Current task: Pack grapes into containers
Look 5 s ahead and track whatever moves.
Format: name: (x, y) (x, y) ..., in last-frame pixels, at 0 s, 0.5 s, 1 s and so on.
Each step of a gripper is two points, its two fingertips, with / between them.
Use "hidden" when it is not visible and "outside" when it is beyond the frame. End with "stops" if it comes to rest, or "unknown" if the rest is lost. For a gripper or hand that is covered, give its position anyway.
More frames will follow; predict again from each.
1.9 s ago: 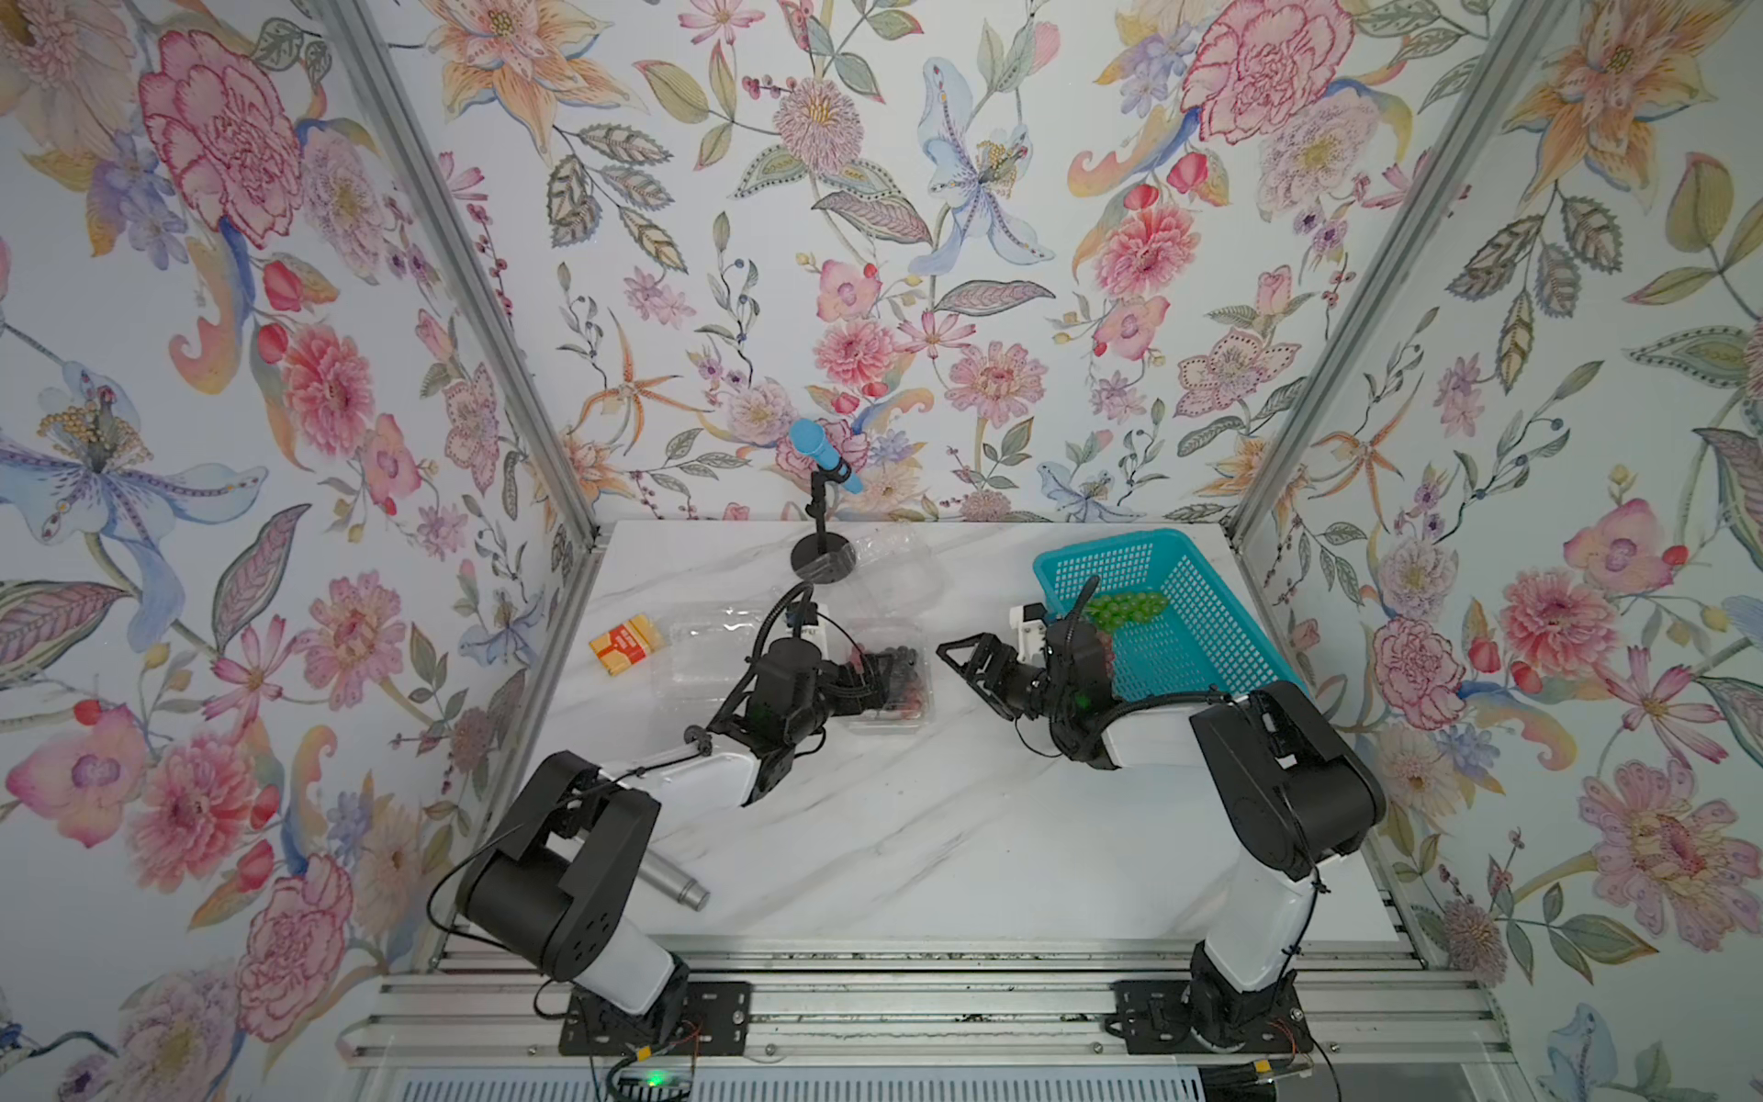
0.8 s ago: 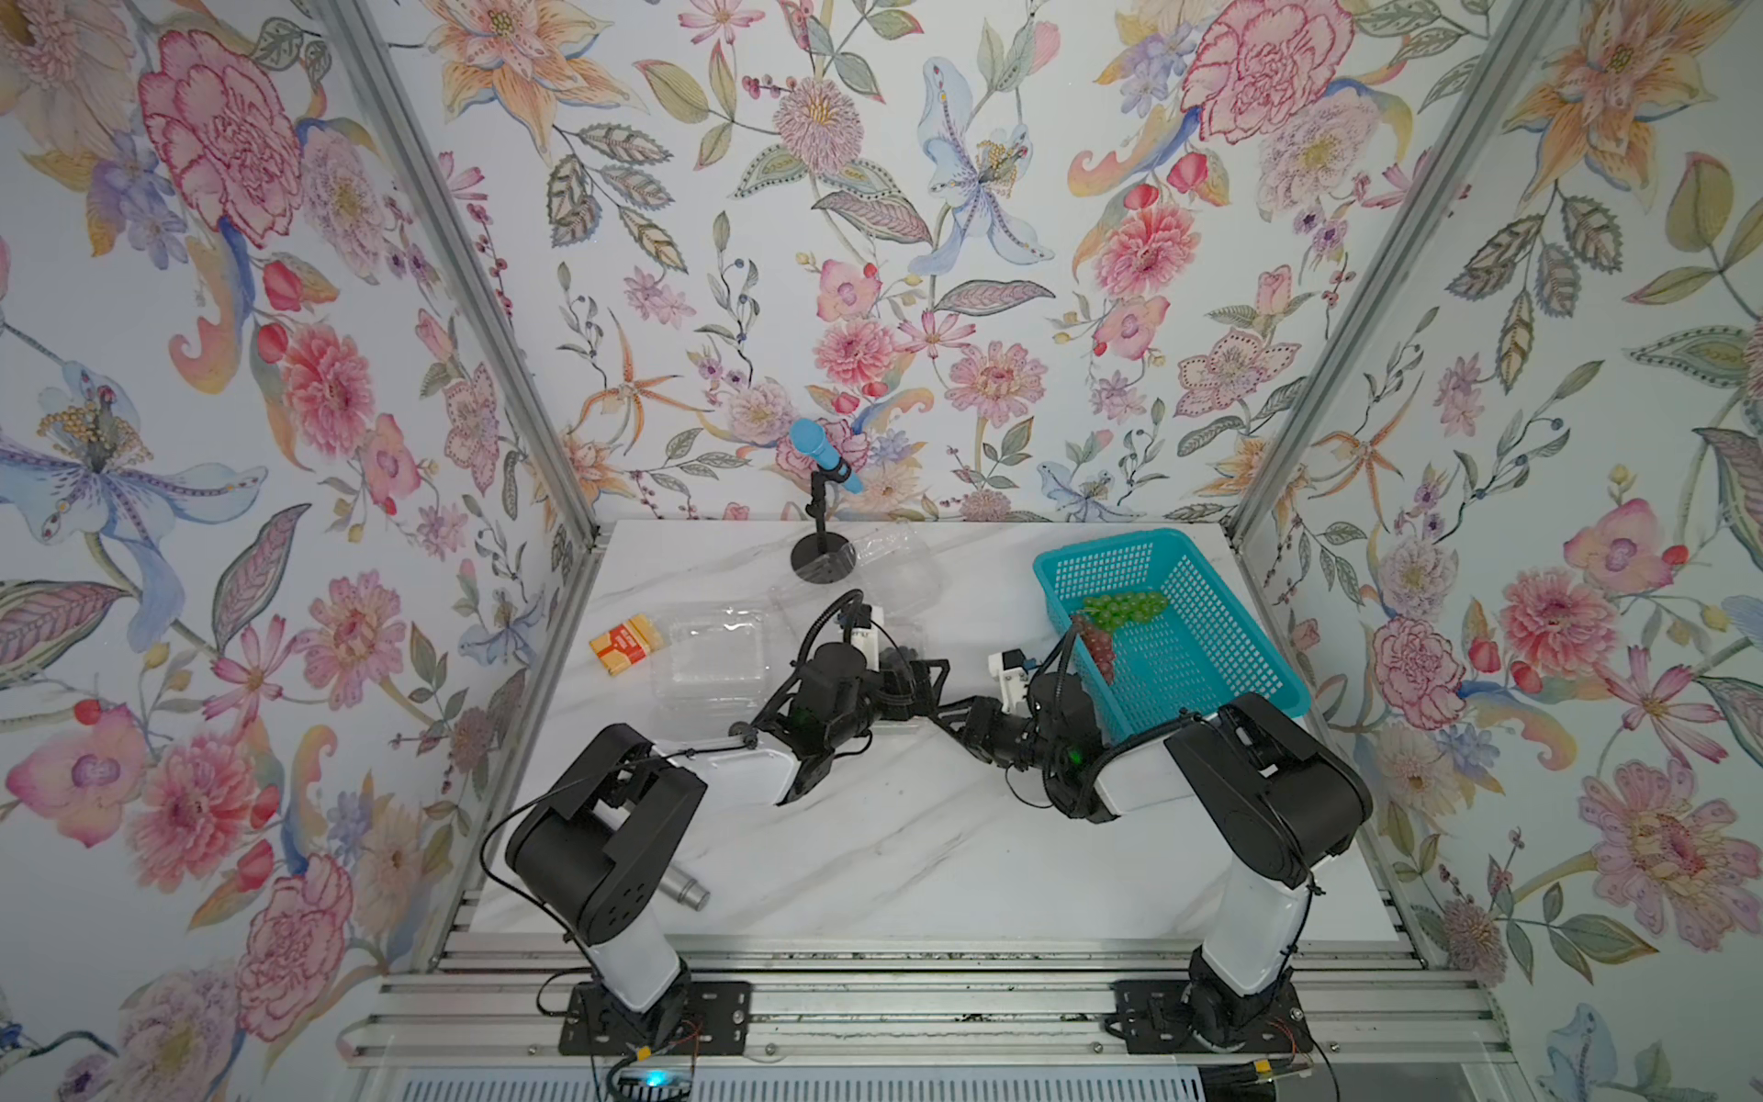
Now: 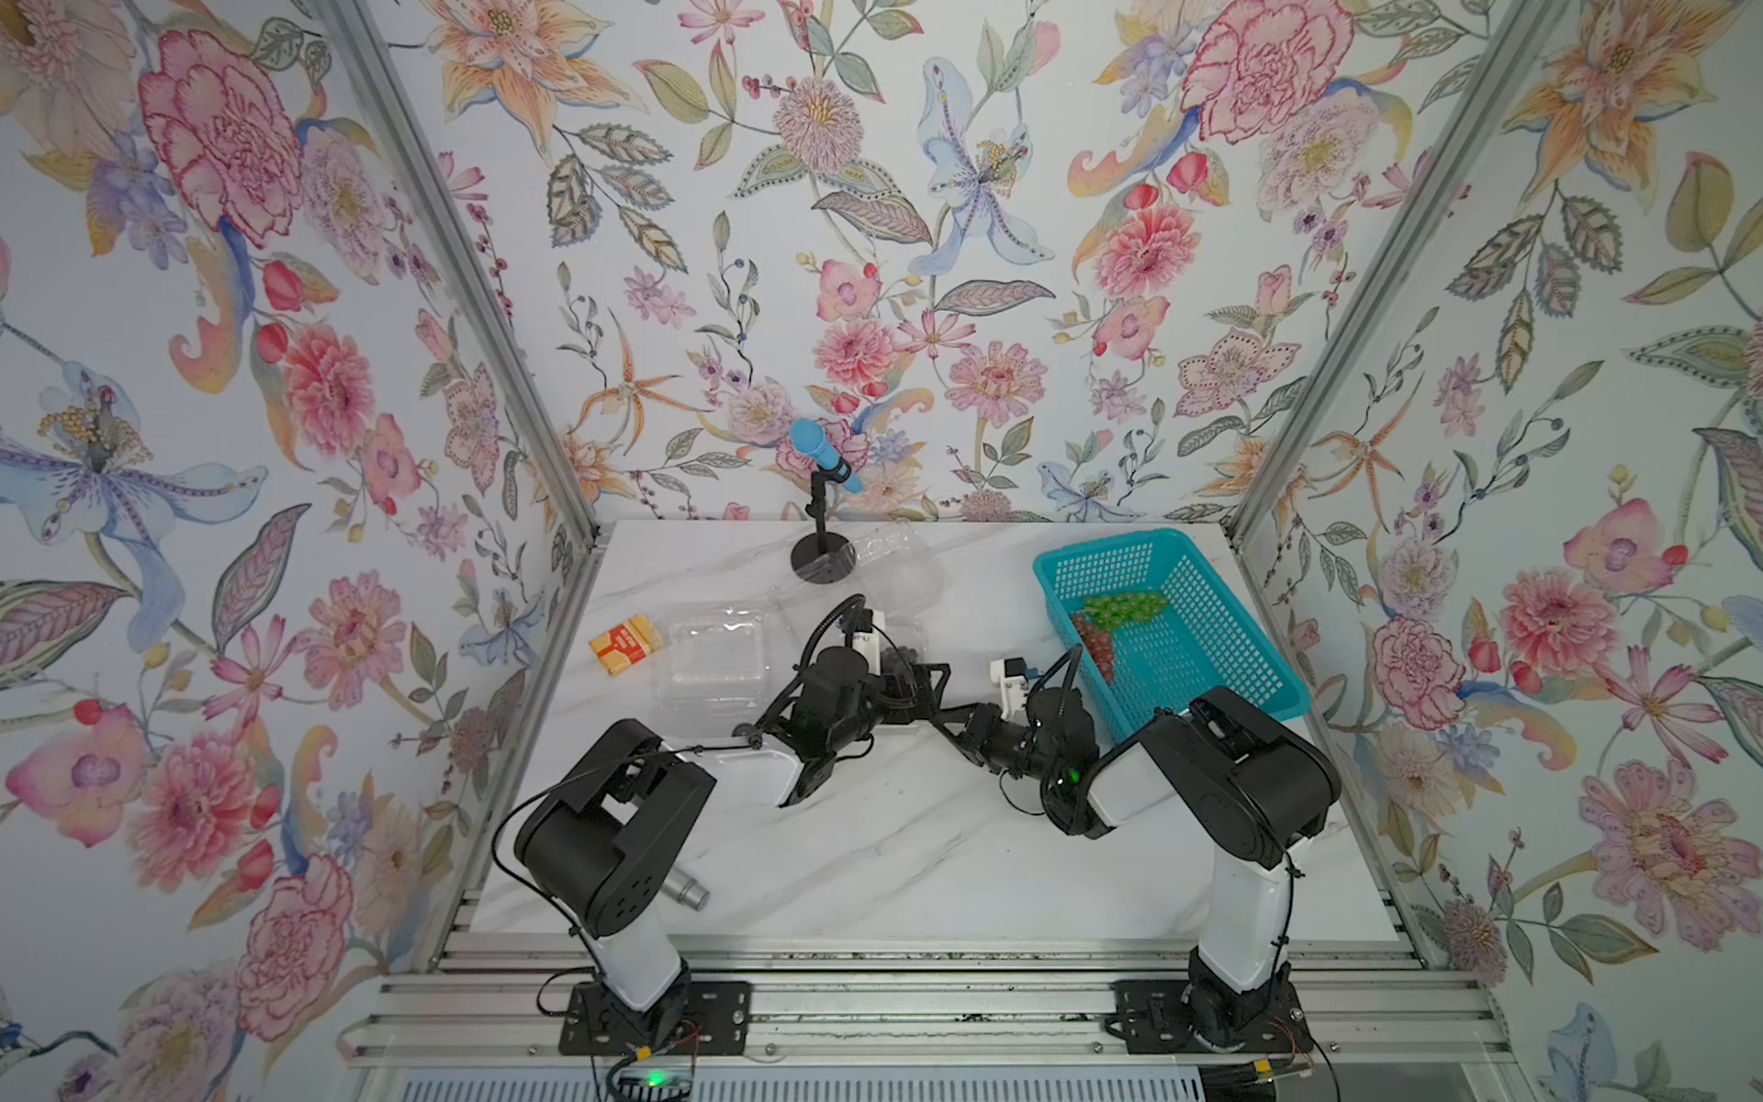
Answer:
robot's left gripper: (896, 671)/(949, 670) (895, 672)/(949, 671) (897, 672)/(950, 672) (896, 673)/(949, 672) (894, 671)/(949, 673) (833, 623)/(891, 620) (820, 675)/(874, 664) (823, 660)/(873, 646) (828, 665)/(878, 650) (836, 645)/(884, 627) (816, 623)/(871, 612)
robot's right gripper: (930, 716)/(934, 722) (925, 718)/(928, 722) (921, 711)/(923, 715) (921, 711)/(922, 713) (920, 711)/(924, 716) (923, 696)/(955, 718) (924, 682)/(969, 700) (911, 667)/(960, 683) (906, 668)/(955, 688) (897, 668)/(941, 691) (936, 558)/(987, 567)

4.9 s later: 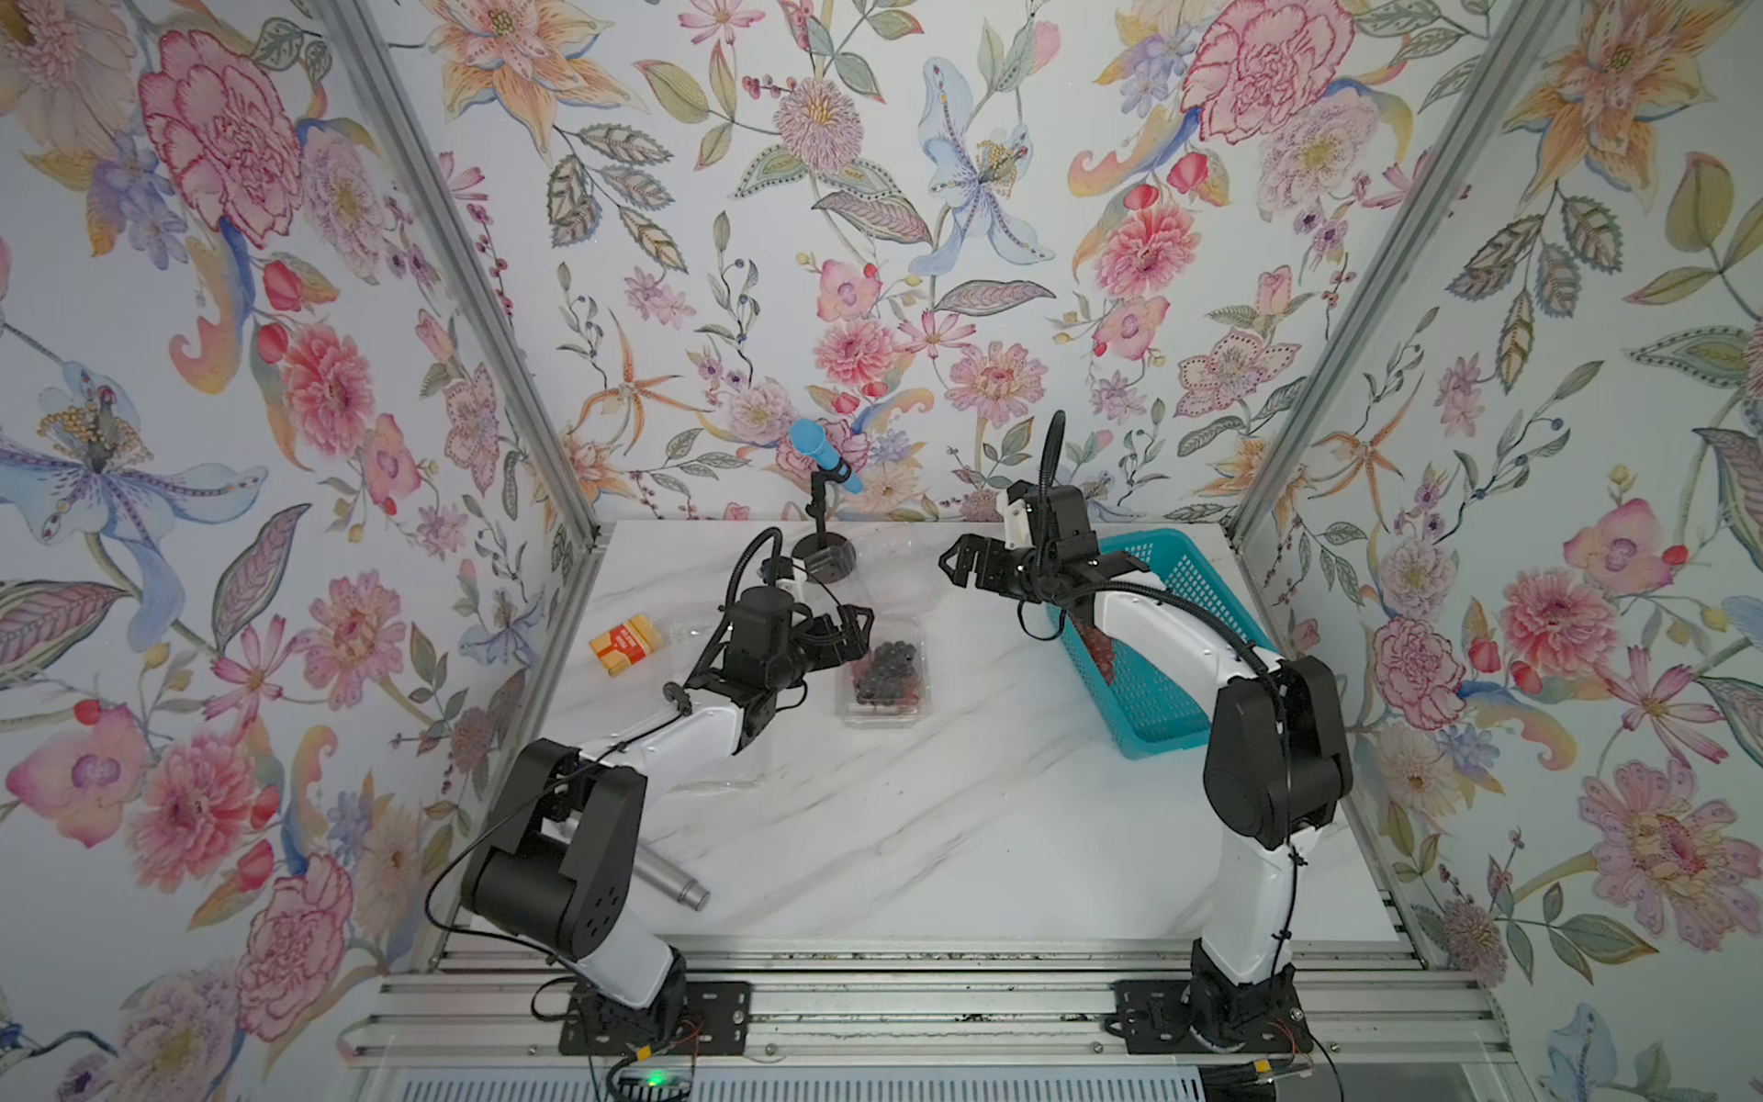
open clear clamshell container: (881, 573) (881, 573) (881, 573) (881, 573) (887, 575) (900, 577) (909, 599) (913, 620) (910, 639) (909, 654) (926, 660)
robot's left gripper: (817, 627)/(871, 614) (815, 624)/(871, 618) (815, 633)/(871, 628) (816, 635)/(872, 630) (812, 638)/(869, 632) (811, 635)/(868, 630) (806, 625)/(865, 620) (806, 652)/(865, 649) (807, 678)/(866, 677) (800, 693)/(859, 692) (822, 718)/(877, 716)
robot's right gripper: (940, 562)/(992, 575) (920, 565)/(964, 568) (918, 560)/(946, 561) (922, 564)/(938, 564) (933, 574)/(938, 574) (966, 563)/(968, 564) (997, 544)/(998, 545) (990, 658)/(992, 658) (996, 659)/(997, 660) (988, 677)/(995, 678) (991, 691)/(1018, 693)

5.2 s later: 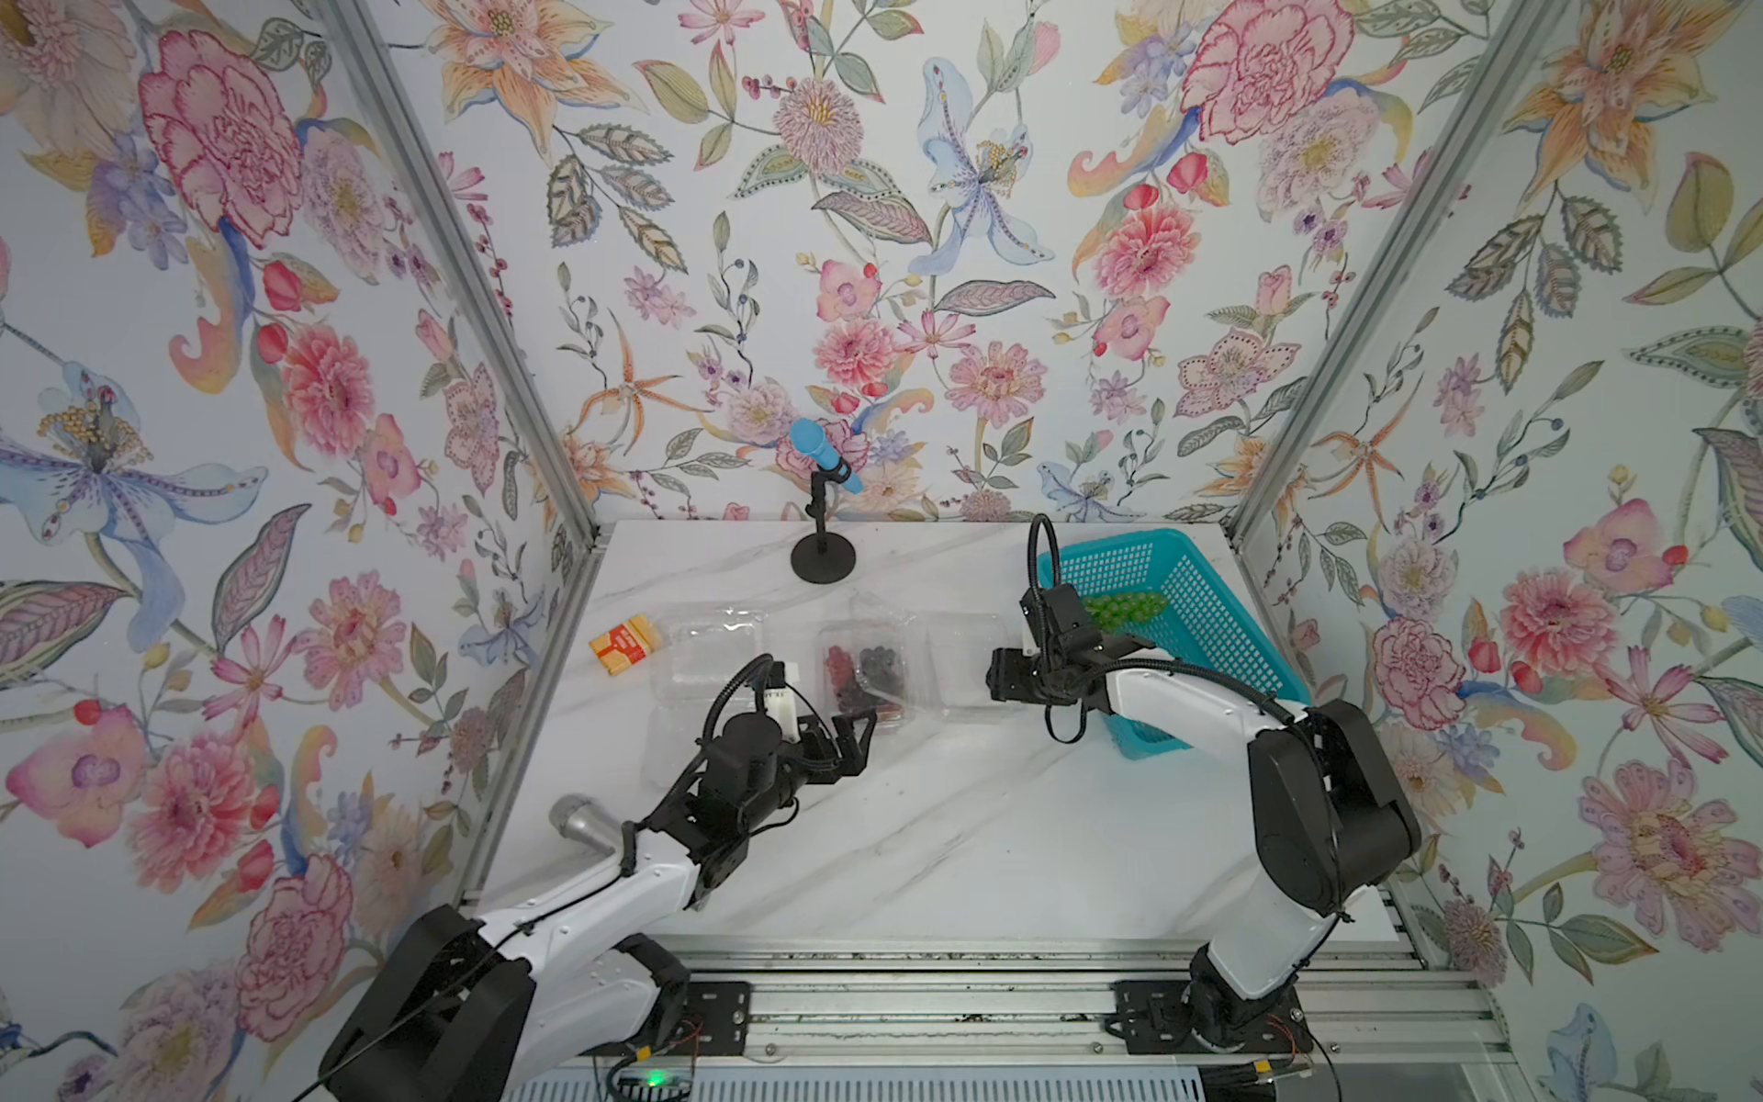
clear clamshell with dark grapes: (868, 672) (867, 668) (866, 663) (865, 658) (870, 633) (871, 619) stops
open clear clamshell container: (934, 664) (947, 663) (960, 662) (972, 661) (975, 659) (973, 658) (960, 663) (936, 674) (904, 695) (872, 716) (845, 724)
robot's left gripper: (819, 719)/(875, 715) (842, 738)/(896, 732) (855, 739)/(907, 727) (854, 710)/(906, 694) (869, 675)/(922, 659) (872, 656)/(928, 647) (825, 672)/(884, 667) (799, 712)/(858, 706) (789, 726)/(849, 718) (771, 723)/(831, 711) (737, 722)/(799, 705)
robot's right gripper: (988, 679)/(1028, 682) (974, 681)/(1034, 686) (1005, 688)/(1065, 696) (1015, 699)/(1075, 706) (1015, 702)/(1074, 710) (1014, 697)/(1072, 706) (987, 679)/(1043, 683) (914, 686)/(966, 684) (885, 694)/(935, 689) (854, 740)/(904, 727) (823, 744)/(872, 735)

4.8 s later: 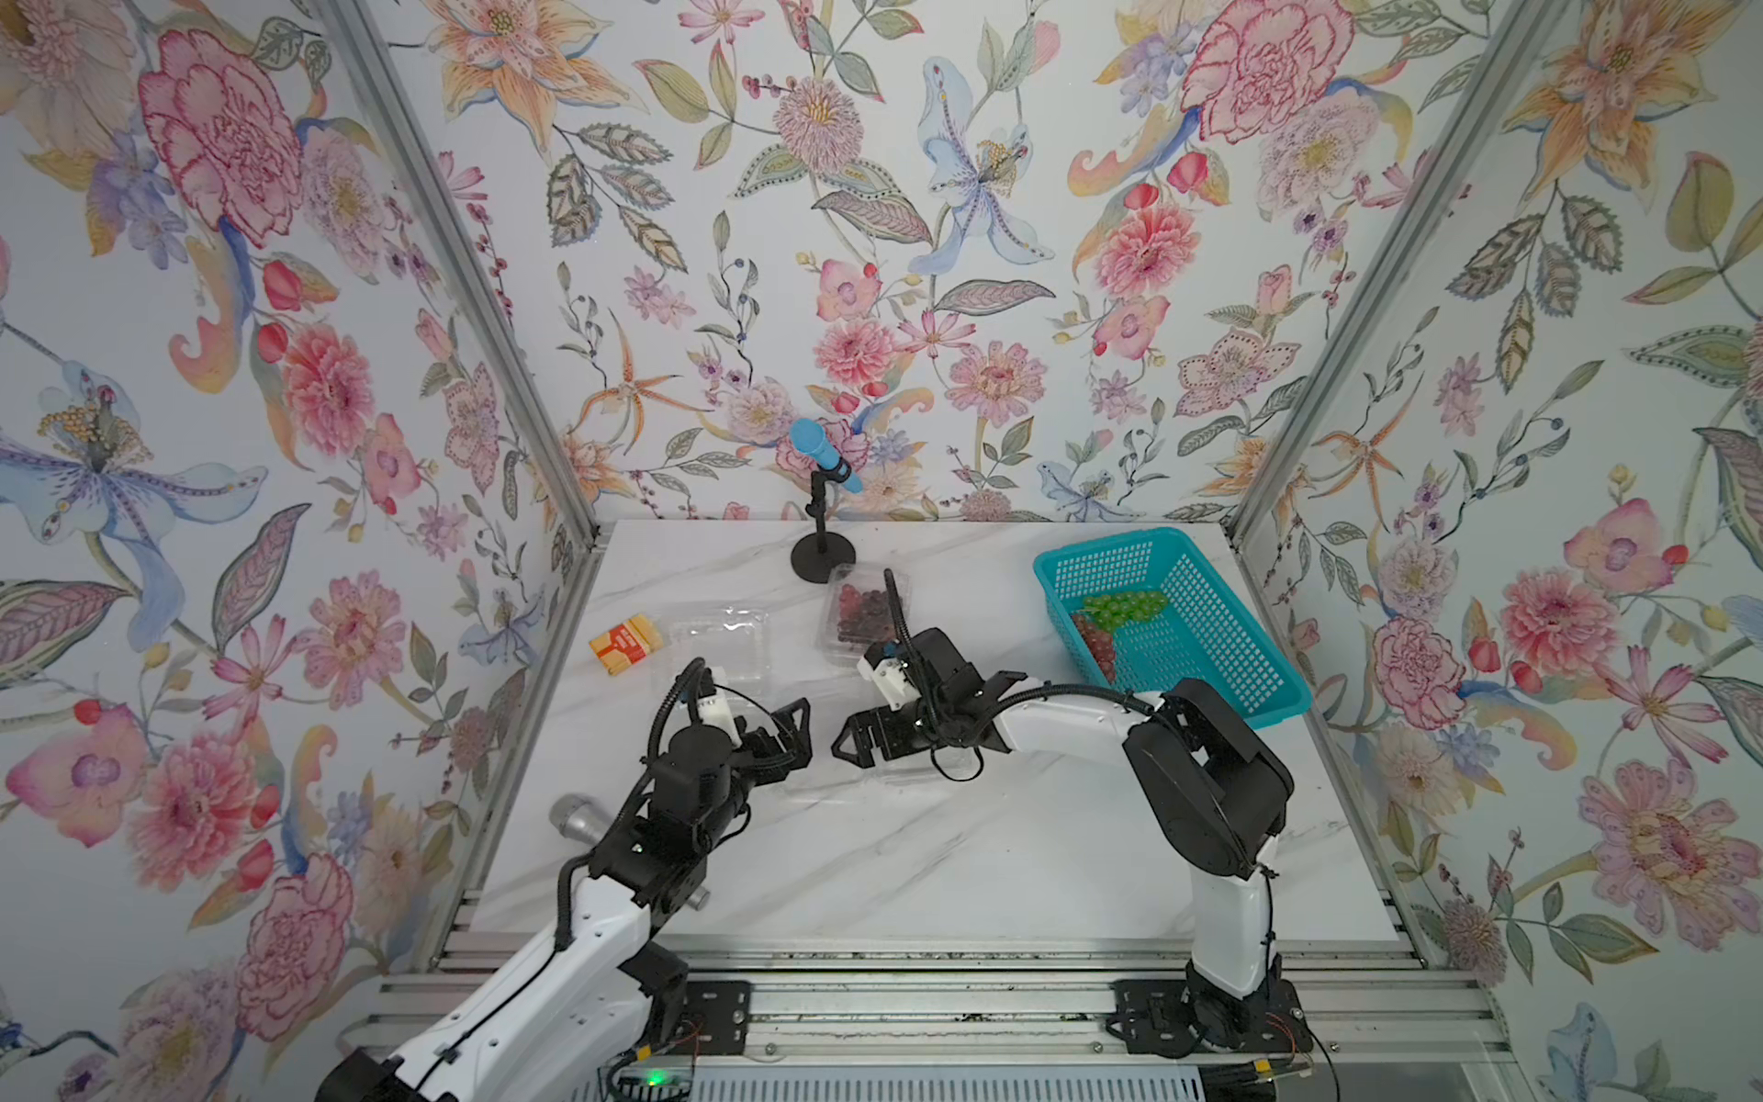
robot's left gripper: (745, 720)/(806, 704) (736, 726)/(797, 708) (742, 725)/(804, 710) (791, 699)/(850, 698) (933, 609)/(995, 630) (976, 610)/(1038, 637) (986, 610)/(1047, 636) (990, 606)/(1052, 631) (992, 607)/(1053, 639) (999, 630)/(1058, 665) (999, 636)/(1057, 671)
robot's right gripper: (834, 751)/(882, 738) (812, 724)/(860, 724) (825, 697)/(872, 704) (1025, 578)/(1075, 602) (1103, 626)/(1154, 660) (1083, 639)/(1139, 662) (1125, 645)/(1185, 670) (1104, 637)/(1162, 663) (1132, 657)/(1171, 690) (1127, 675)/(1153, 701) (1130, 665)/(1143, 679)

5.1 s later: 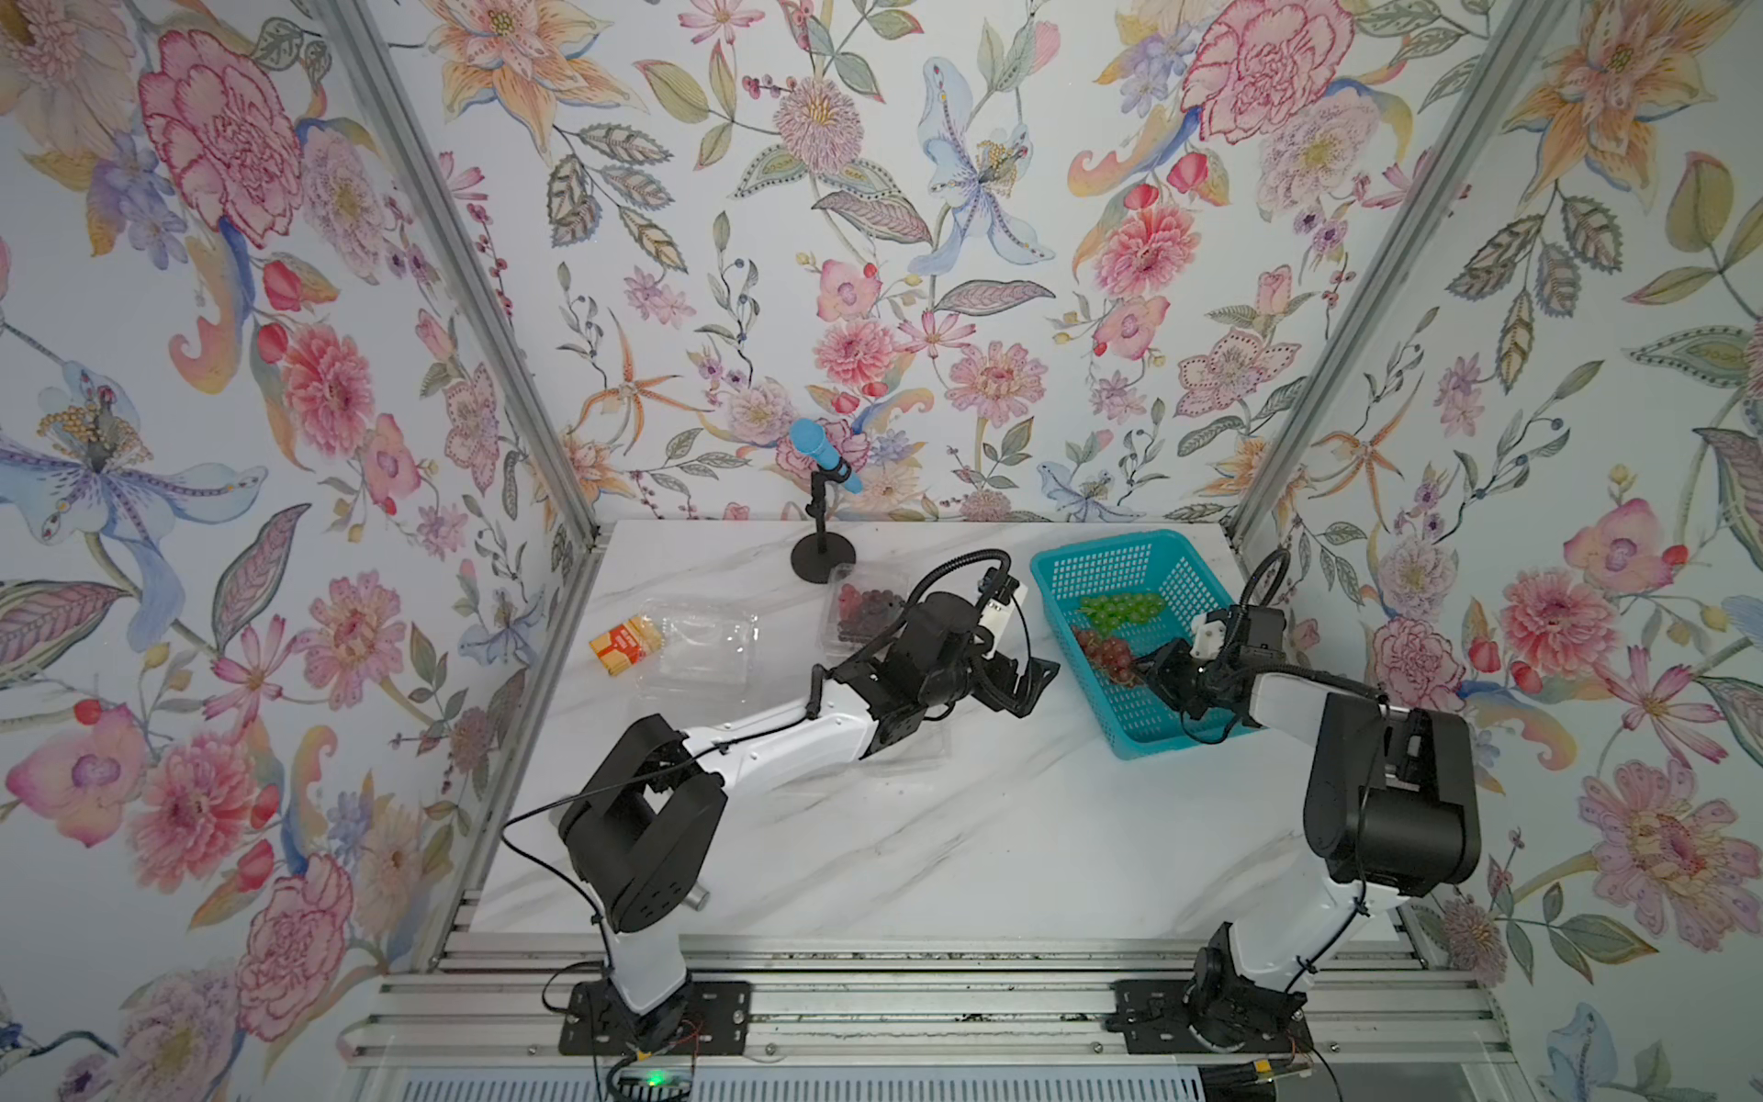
red grape bunch: (1107, 656) (1108, 654) (1110, 651) (1108, 628) (1056, 589) (948, 590) (905, 659) (897, 709) (894, 723) (908, 714) (915, 713)
robot's left gripper: (999, 635)/(1058, 670) (1000, 634)/(1058, 670) (996, 634)/(1055, 670) (966, 606)/(1027, 641) (918, 573)/(984, 607) (851, 597)/(919, 621) (823, 625)/(892, 643) stops
robot's right gripper: (1131, 665)/(1141, 677) (1128, 669)/(1133, 675) (1124, 676)/(1125, 677) (1133, 624)/(1134, 625) (1093, 549)/(1094, 550) (959, 573)/(960, 573) (911, 654)/(912, 654) (914, 700)/(915, 700) (925, 720)/(926, 720) (935, 699)/(947, 702) (933, 679)/(957, 683)

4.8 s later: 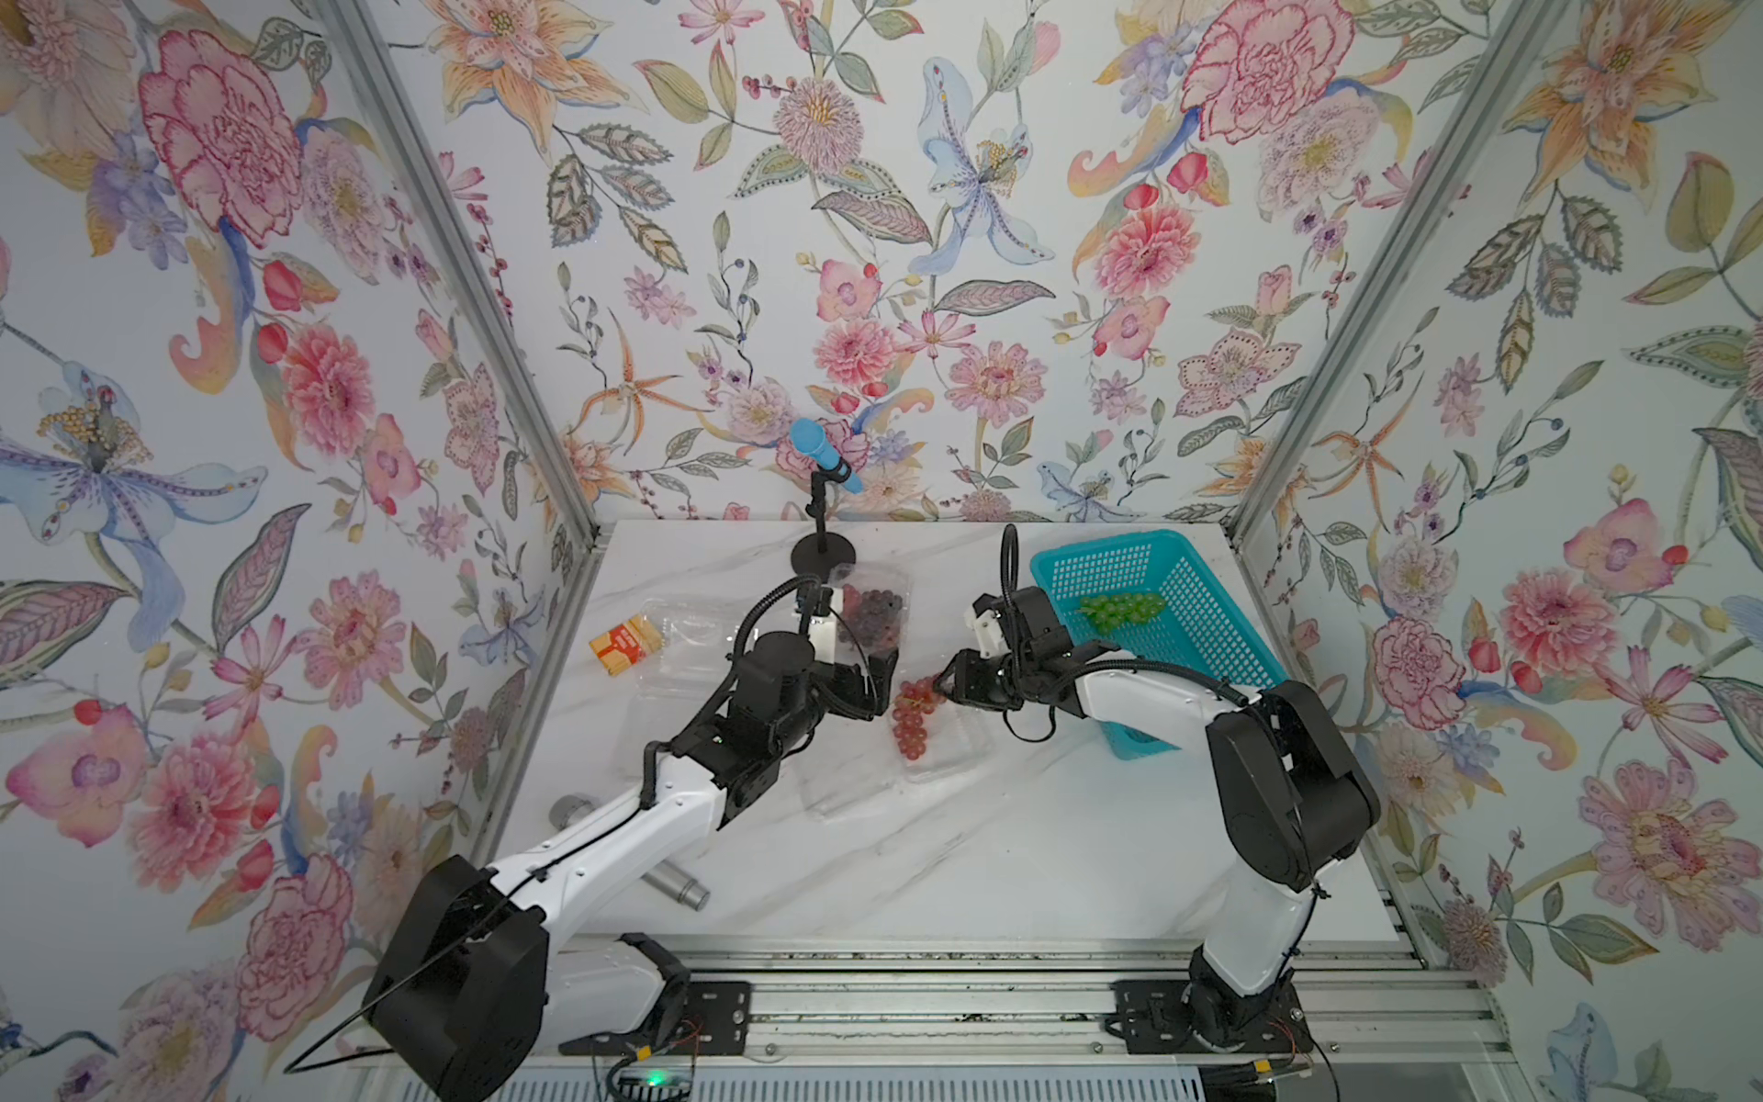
clear clamshell with dark grapes: (871, 617) (871, 617) (871, 617) (871, 617) (871, 617) (871, 617) (875, 615) (894, 604) (909, 595) stops
robot's left gripper: (828, 638)/(895, 652) (819, 648)/(886, 659) (803, 666)/(869, 671) (778, 671)/(843, 666) (790, 660)/(848, 646) (807, 637)/(862, 619) (827, 635)/(879, 617) (867, 603)/(917, 587) (851, 603)/(902, 588) (807, 603)/(860, 588) (788, 641)/(843, 627)
robot's right gripper: (934, 686)/(951, 690) (954, 675)/(985, 676) (957, 726)/(984, 722) (958, 725)/(980, 724) (944, 693)/(1003, 696) (953, 675)/(1011, 680) (965, 678)/(1021, 685) (955, 661)/(1011, 668) (930, 647)/(984, 650) (894, 646)/(947, 641) (883, 634)/(937, 631)

